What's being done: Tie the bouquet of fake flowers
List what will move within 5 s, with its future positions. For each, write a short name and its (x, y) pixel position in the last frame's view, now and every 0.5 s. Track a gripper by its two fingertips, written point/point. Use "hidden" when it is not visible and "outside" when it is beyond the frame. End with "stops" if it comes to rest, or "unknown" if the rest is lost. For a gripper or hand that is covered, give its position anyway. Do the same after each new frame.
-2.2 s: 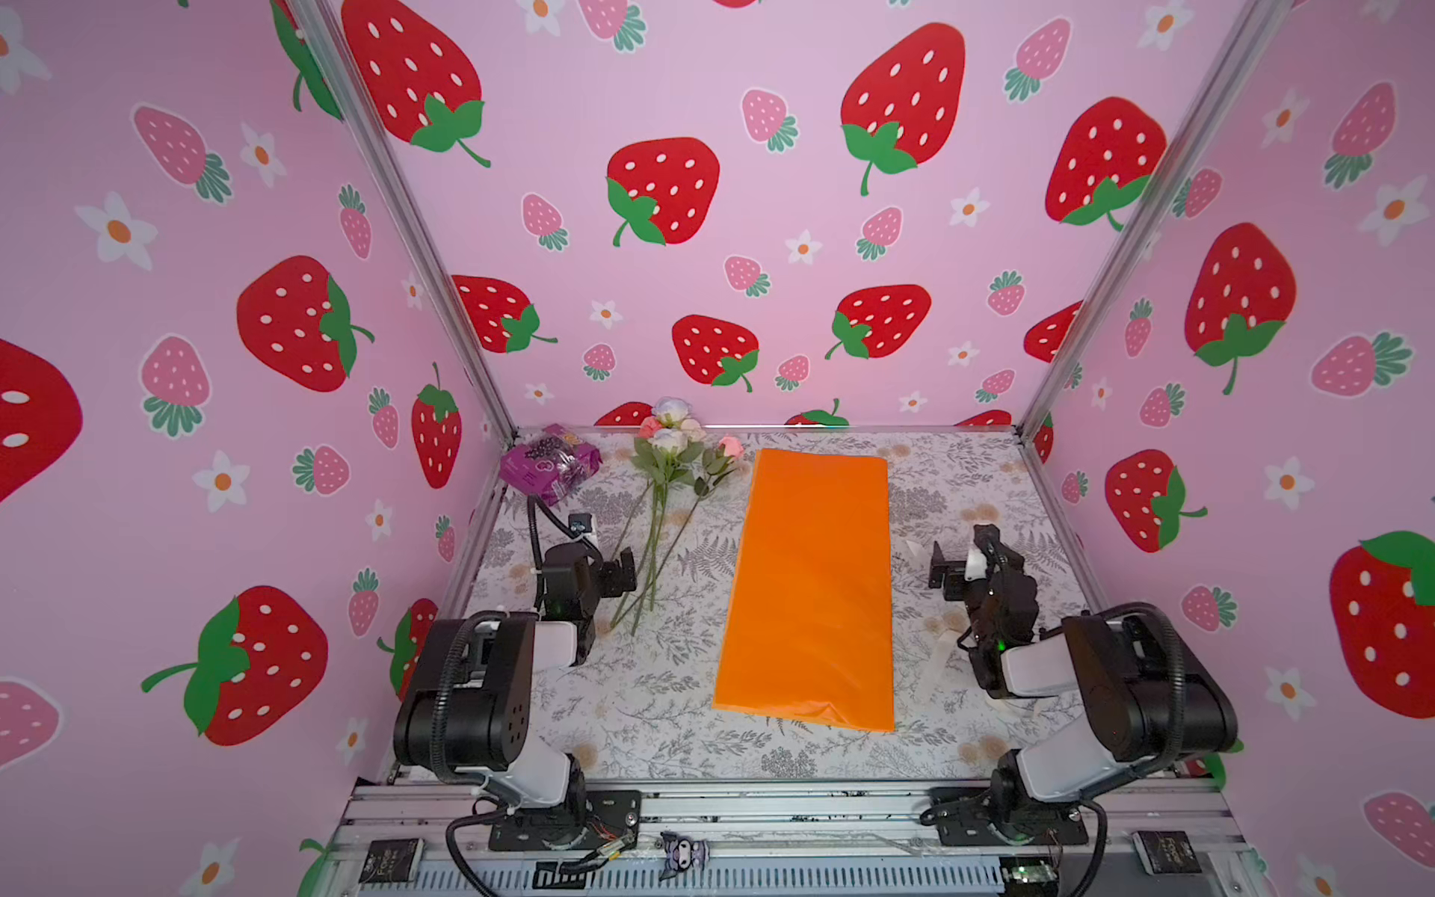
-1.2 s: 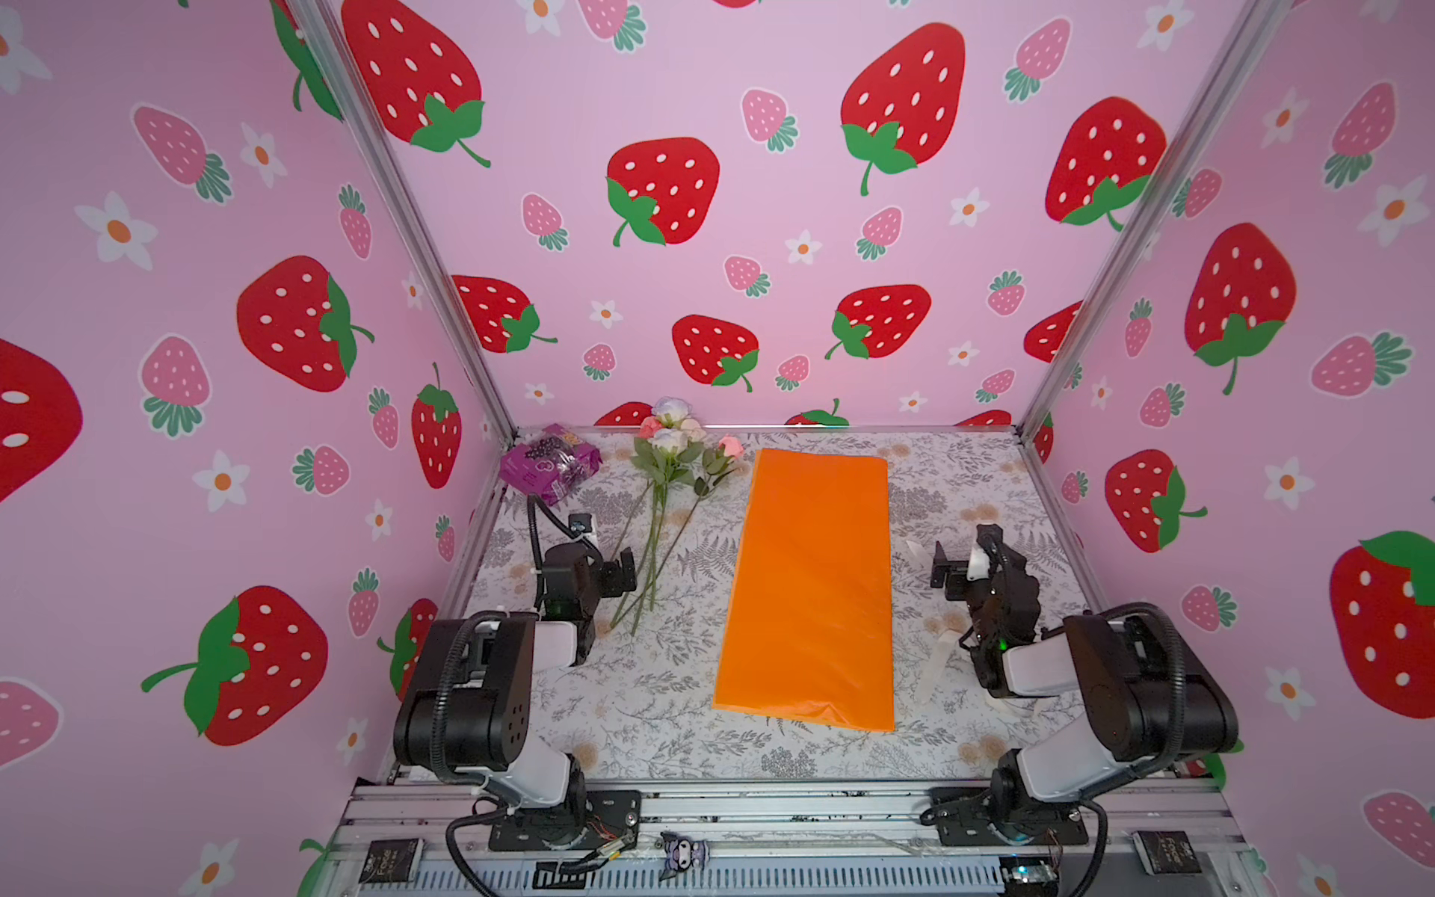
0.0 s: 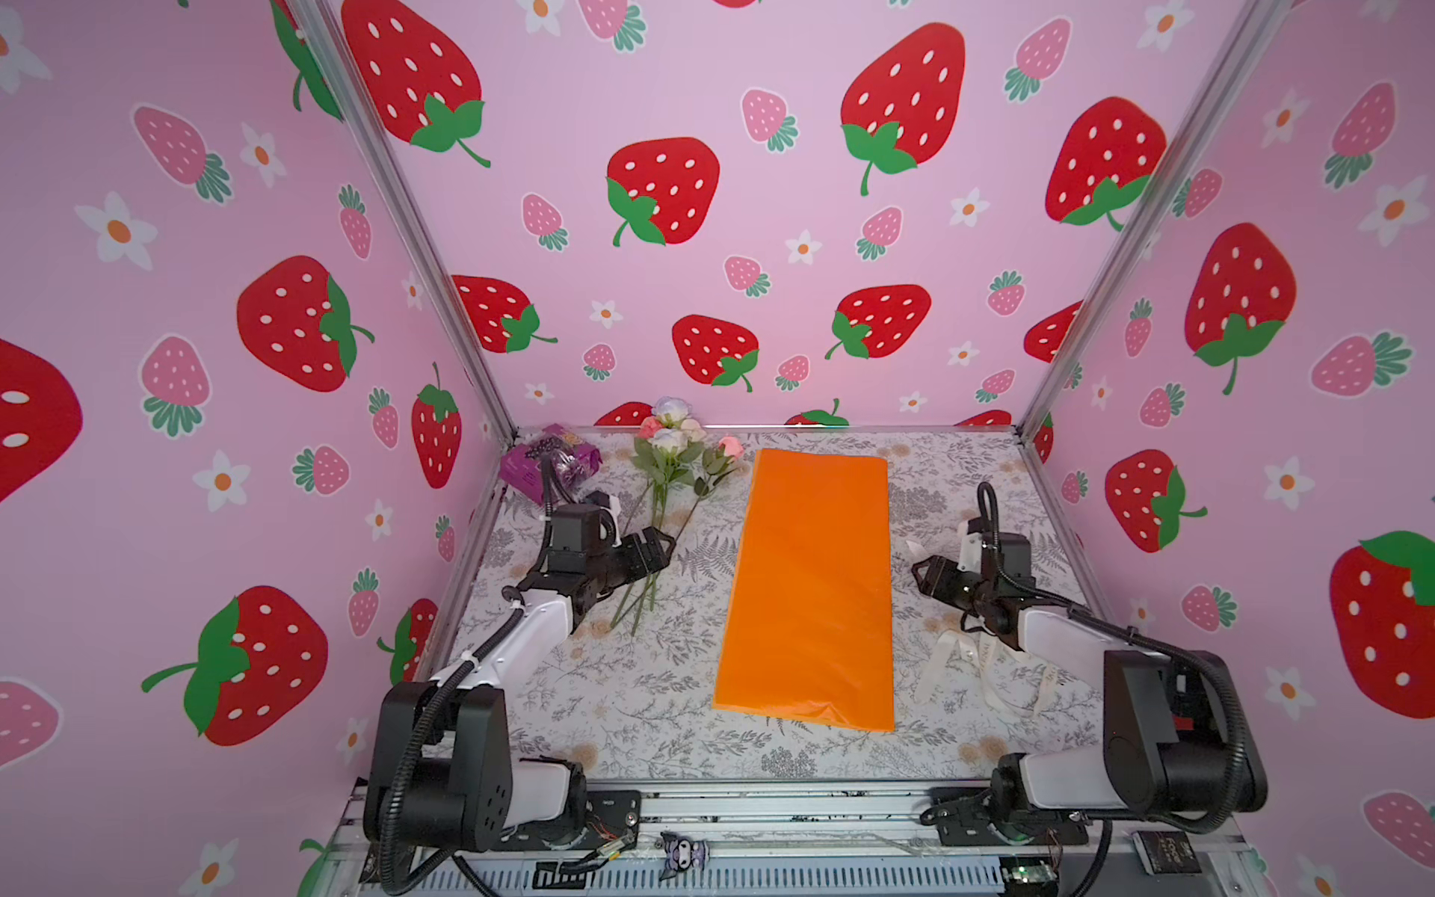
cream fake rose: (668, 493) (668, 493) (668, 493) (668, 493) (650, 487) (635, 484) stops
white fake rose: (657, 509) (657, 509) (657, 509) (657, 509) (639, 503) (623, 499) stops
light pink fake rose: (688, 511) (688, 511) (688, 511) (687, 511) (664, 504) (646, 499) stops
coral pink fake rose: (650, 493) (650, 493) (650, 493) (650, 493) (632, 487) (617, 483) stops
pale blue fake flower: (661, 480) (661, 480) (661, 480) (661, 480) (644, 476) (630, 474) stops
left gripper: (675, 545)/(652, 529) (702, 539)/(684, 520) (728, 533)/(716, 510) (738, 519)/(732, 494) (717, 516)/(711, 490) (712, 534)/(702, 507) (741, 573)/(722, 545) (754, 584)/(735, 557) stops
right gripper: (910, 567)/(922, 590) (902, 570)/(915, 591) (893, 573)/(909, 593) (882, 571)/(898, 591) (864, 560)/(881, 579) (856, 552)/(873, 570) (863, 560)/(879, 577) (863, 571)/(879, 587) stops

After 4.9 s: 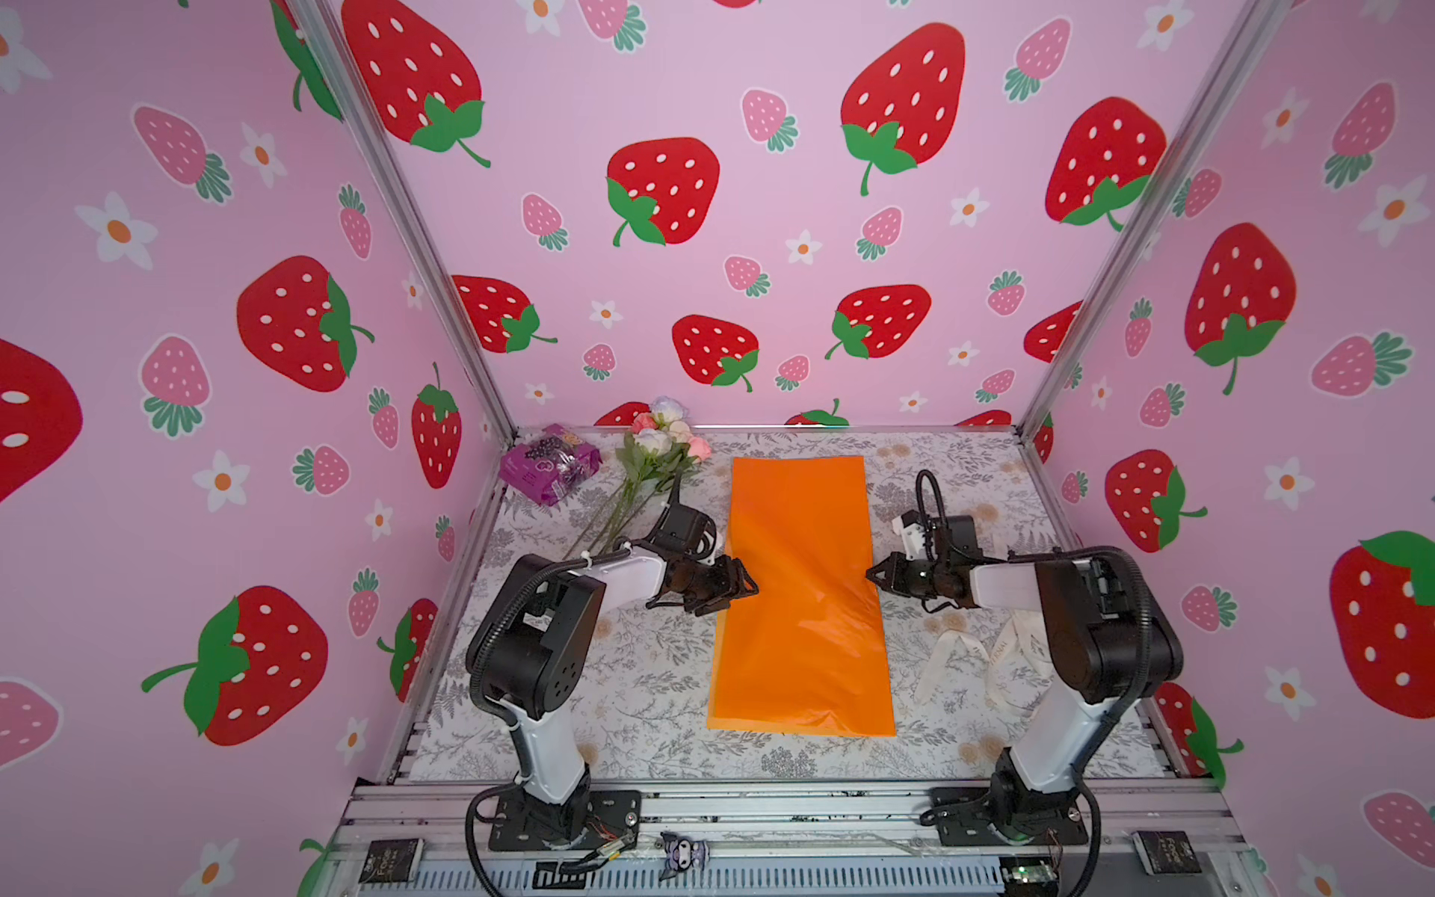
cream ribbon: (989, 664) (989, 664) (989, 664) (989, 664) (989, 664) (996, 655) (1007, 641) (1017, 628) stops
left gripper: (760, 590)/(740, 563) (762, 588)/(742, 561) (768, 580)/(744, 553) (768, 603)/(743, 579) (770, 612)/(744, 591) (772, 616)/(746, 594) (774, 629)/(747, 605) (774, 641)/(748, 616) (769, 649)/(742, 623) stops
right gripper: (863, 574)/(877, 588) (863, 574)/(877, 588) (863, 574)/(877, 588) (863, 574)/(877, 588) (859, 569)/(873, 582) (868, 582)/(881, 597) (888, 611)/(900, 628) (902, 634)/(913, 652) (894, 631)/(905, 647) stops

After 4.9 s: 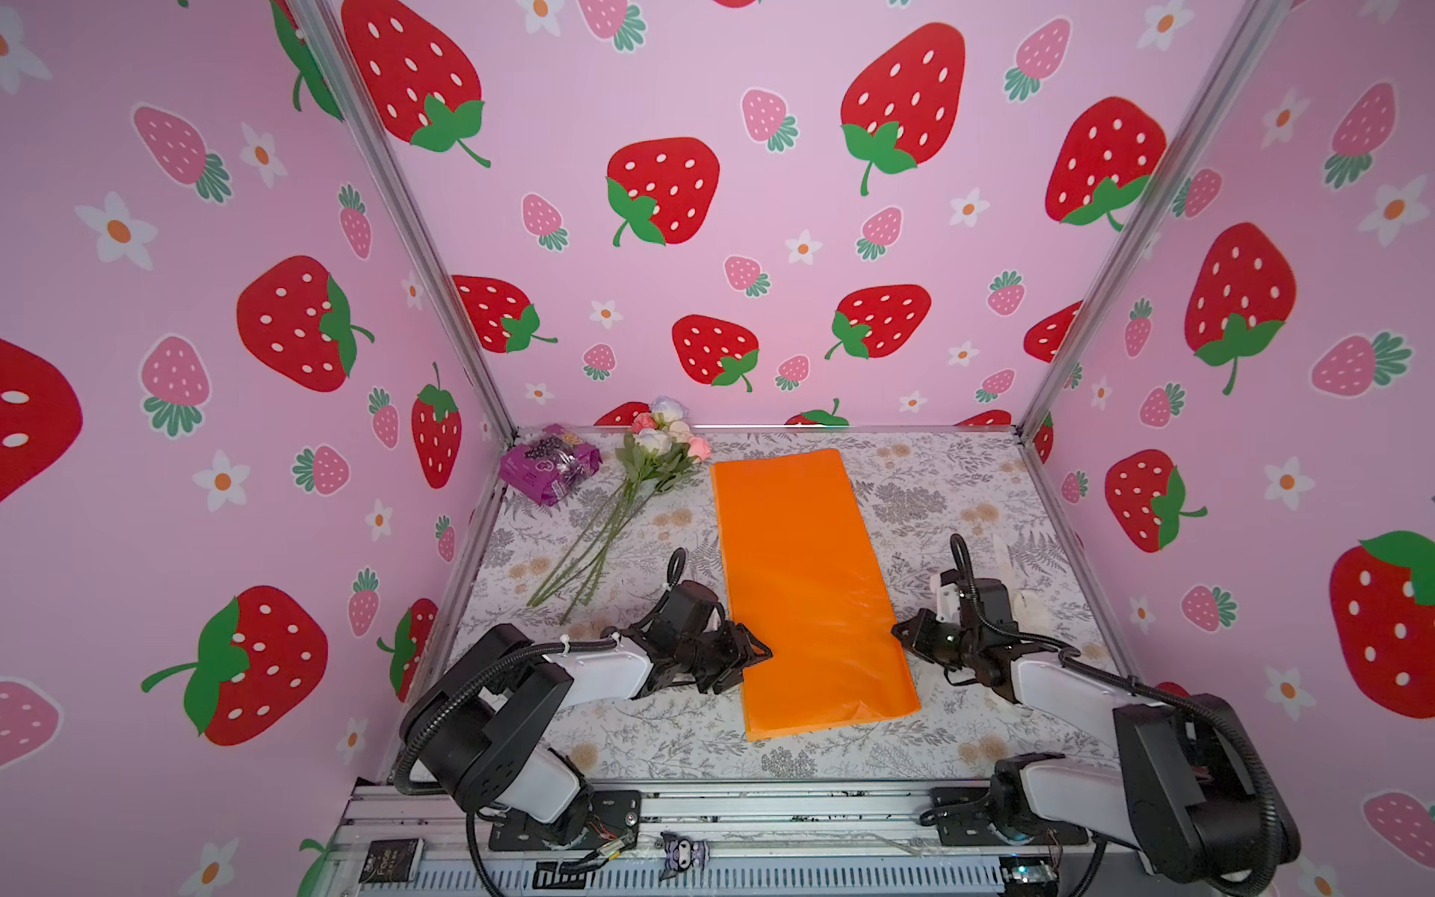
orange wrapping paper: (807, 597) (807, 596) (807, 595) (807, 594) (814, 591) (831, 584) (846, 580) (853, 569) (829, 590) (812, 587) (800, 585)
cream ribbon: (1020, 619) (1020, 619) (1020, 619) (1020, 619) (1020, 619) (1020, 619) (1020, 620) (1020, 629) (1024, 642) stops
left gripper: (774, 653)/(747, 630) (781, 635)/(757, 616) (789, 617)/(768, 602) (796, 599)/(778, 588) (788, 579)/(768, 560) (784, 583)/(772, 562) (786, 585)/(779, 561) (777, 619)/(768, 594) (799, 649)/(785, 626) (773, 627)/(761, 604) (746, 609)/(734, 584)
right gripper: (890, 630)/(901, 644) (861, 625)/(871, 632) (832, 620)/(842, 620) (803, 614)/(812, 608) (865, 573)/(874, 571) (915, 556)/(923, 565) (952, 551)/(957, 561) (997, 578)/(1008, 569) (981, 539)/(992, 526) (966, 523)/(976, 511) (926, 525)/(936, 522)

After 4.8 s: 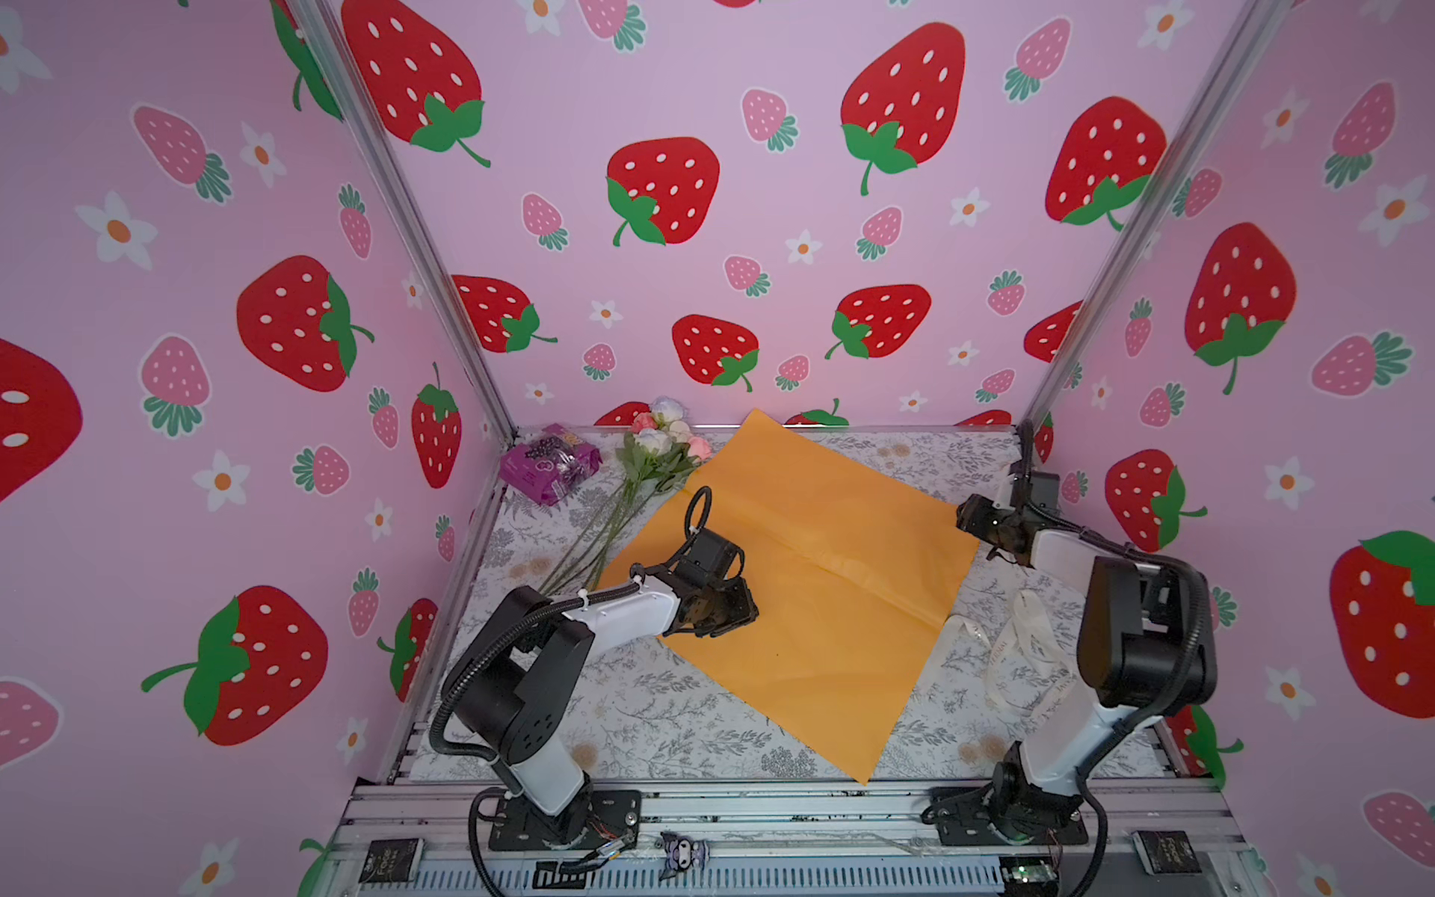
cream fake rose: (635, 487) (635, 487) (635, 487) (635, 487) (635, 487) (625, 482) (624, 462) (648, 422) (780, 523) stops
white fake rose: (623, 502) (623, 502) (623, 502) (623, 502) (623, 502) (619, 509) (614, 519) (614, 527) stops
left gripper: (758, 614)/(747, 590) (727, 600)/(716, 575) (660, 555)/(652, 531) (618, 521)/(617, 498) (611, 514)/(617, 494) (598, 515)/(606, 498) (603, 509)/(610, 491) (648, 491)/(648, 473) (785, 554)/(778, 536) stops
right gripper: (957, 514)/(966, 502) (879, 542)/(891, 552) (850, 557)/(862, 573) (851, 547)/(864, 565) (850, 540)/(865, 559) (850, 546)/(865, 564) (854, 550)/(869, 570) (863, 558)/(879, 581) stops

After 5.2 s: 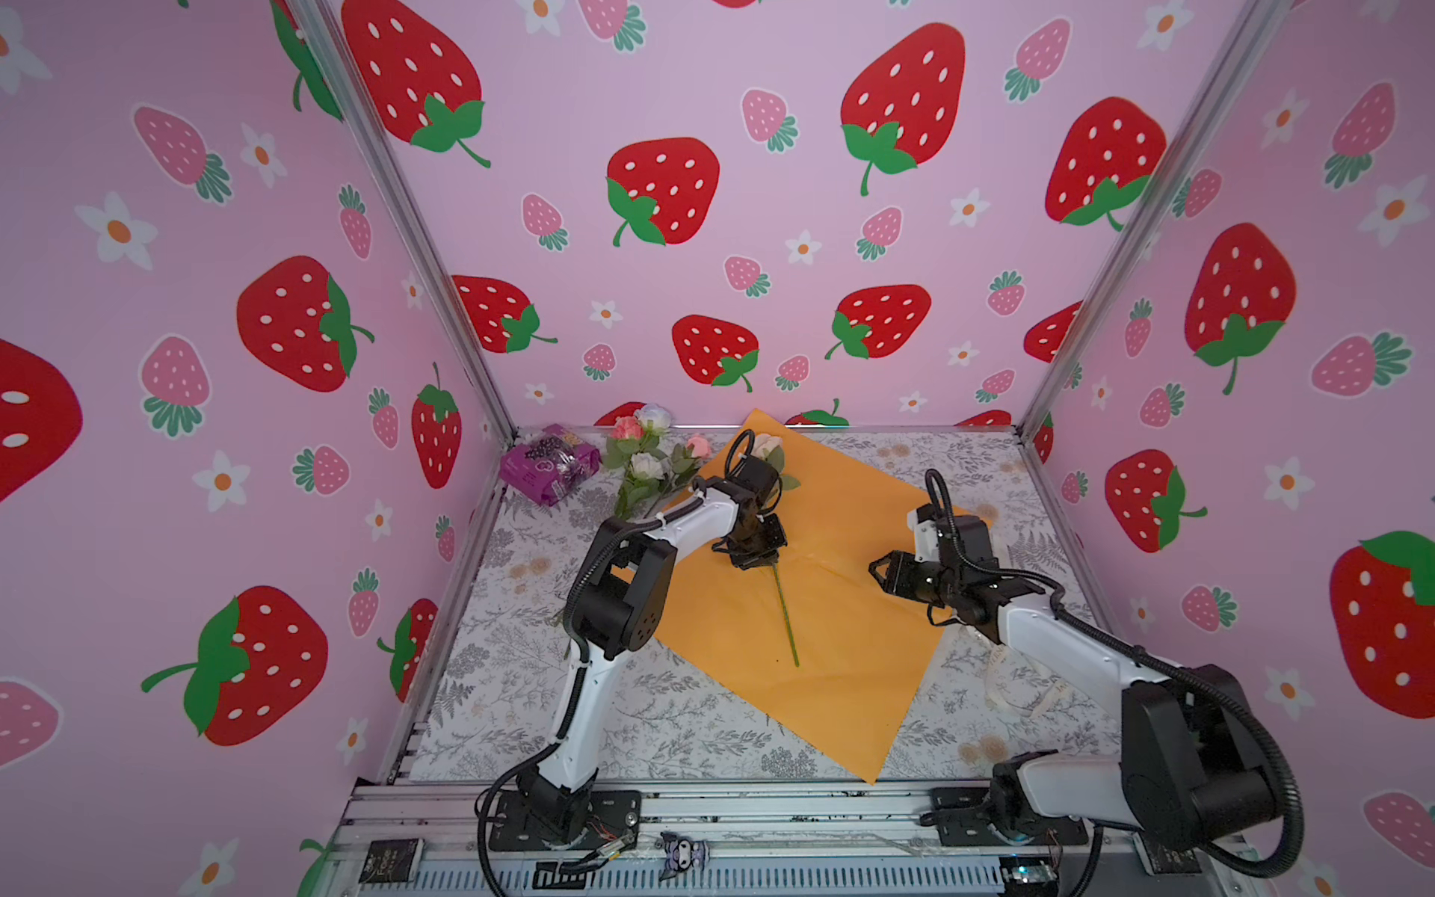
white fake rose: (614, 531) (614, 531) (614, 531) (614, 531) (614, 531) (619, 531) (619, 498) (730, 522) (753, 535) stops
left gripper: (778, 561)/(785, 538) (783, 545)/(774, 520) (639, 514)/(628, 487) (621, 520)/(623, 493) (617, 525)/(626, 505) (621, 516)/(628, 500) (619, 487)/(623, 471) (727, 507)/(722, 491) (756, 521)/(750, 502) (752, 519)/(746, 496) (697, 491)/(695, 465)
right gripper: (868, 565)/(883, 590) (868, 565)/(883, 590) (848, 563)/(868, 585) (817, 564)/(839, 585) (783, 563)/(809, 583) (783, 563)/(809, 585) (794, 565)/(816, 588) (841, 557)/(861, 583) (845, 570)/(863, 593) (840, 571)/(859, 594) (810, 566)/(835, 590)

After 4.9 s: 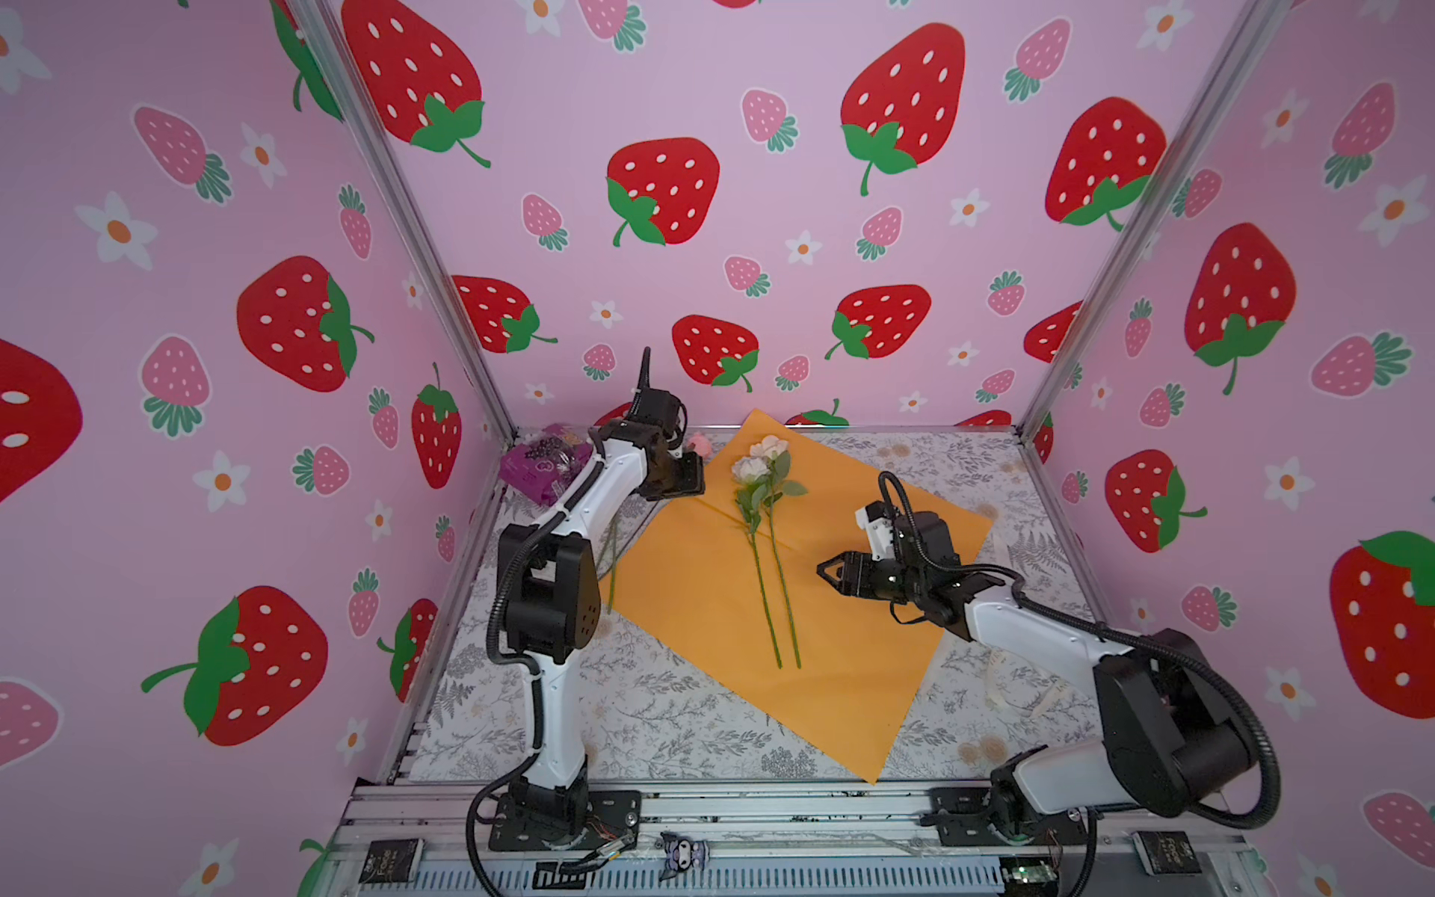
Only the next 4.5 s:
light pink fake rose: (648, 509) (648, 509) (648, 509) (644, 508) (672, 510) (722, 516) (788, 522) (806, 530) stops
left gripper: (704, 489)/(700, 462) (668, 500)/(675, 475) (663, 504)/(671, 482) (660, 500)/(668, 483) (684, 500)/(688, 484) (726, 504)/(724, 488) (790, 508)/(788, 491) (809, 513)/(806, 495) (809, 512)/(805, 488) (723, 499)/(712, 473)
right gripper: (816, 567)/(841, 592) (785, 558)/(809, 581) (785, 562)/(809, 583) (785, 563)/(809, 585) (805, 561)/(827, 585) (839, 557)/(856, 583) (862, 560)/(877, 587) (858, 573)/(878, 597) (855, 578)/(875, 601) (821, 541)/(840, 562)

